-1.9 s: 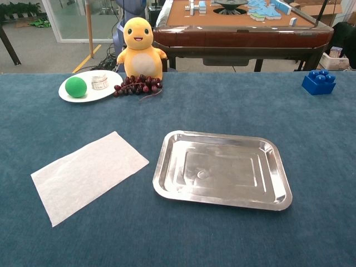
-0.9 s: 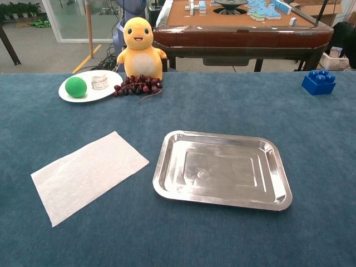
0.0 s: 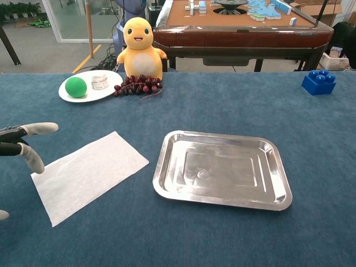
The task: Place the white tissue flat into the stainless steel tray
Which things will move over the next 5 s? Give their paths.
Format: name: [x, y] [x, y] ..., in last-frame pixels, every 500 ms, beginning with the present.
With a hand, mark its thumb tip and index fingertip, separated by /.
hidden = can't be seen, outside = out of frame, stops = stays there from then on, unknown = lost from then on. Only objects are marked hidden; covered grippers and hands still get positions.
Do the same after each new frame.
five-fingered robot hand: [8, 215]/[41, 171] [34, 202]/[56, 176] [40, 205]/[60, 182] [40, 205]/[57, 183] [38, 207]/[55, 185] [38, 210]/[56, 188] [41, 213]/[58, 191] [46, 215]/[61, 194] [47, 216]/[59, 197] [51, 208]/[59, 199] [55, 202]/[56, 199]

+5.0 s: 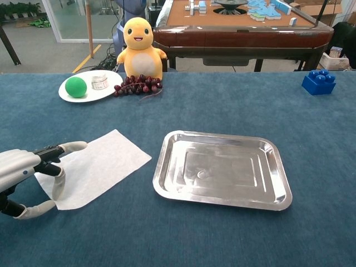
white tissue: [91, 171] [92, 169] [95, 161] [101, 152] [99, 144] [111, 152] [125, 161] [133, 166] [134, 169] [134, 166] [133, 164]
five-fingered robot hand: [55, 202]/[56, 199] [57, 199]/[56, 195] [53, 178]/[53, 175] [58, 161]/[57, 157] [67, 152]/[66, 149] [74, 156]/[73, 152] [79, 169]/[78, 165] [83, 179]/[81, 175] [80, 182]/[79, 178] [85, 180]/[84, 177] [88, 177]/[87, 174]

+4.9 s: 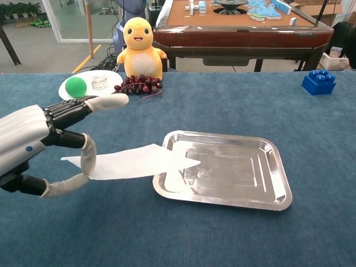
white tissue: [132, 163] [133, 166] [135, 174] [142, 175] [153, 169] [164, 165] [172, 165] [176, 163] [174, 154] [173, 155] [177, 169]
five-fingered robot hand: [88, 177]/[87, 174] [89, 179]/[88, 176] [86, 187]/[85, 184] [94, 185]/[92, 183] [109, 175]/[107, 173] [124, 170]/[123, 168] [133, 169]/[132, 166] [139, 164]/[138, 161] [139, 158]/[138, 155] [138, 163]/[137, 161] [139, 174]/[137, 171]

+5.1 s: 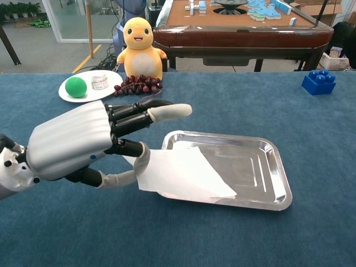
white tissue: [177, 172] [183, 172] [188, 169] [194, 171] [204, 171] [212, 171] [219, 171] [224, 171] [225, 171] [223, 170] [221, 170]
five-fingered robot hand: [139, 175]/[137, 172] [145, 178]/[144, 175] [146, 168]/[166, 153] [150, 170]/[182, 138] [157, 169]/[191, 136] [164, 167]/[199, 133] [171, 166]/[208, 132] [178, 164]/[215, 131] [176, 159]/[214, 127] [167, 152]/[205, 120] [149, 141]/[185, 105]

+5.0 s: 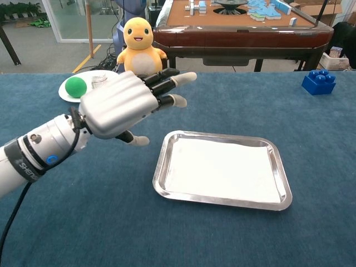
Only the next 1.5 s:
five-fingered robot hand: [149, 141]/[185, 105] [86, 126]/[111, 81] [15, 129]/[24, 83] outside

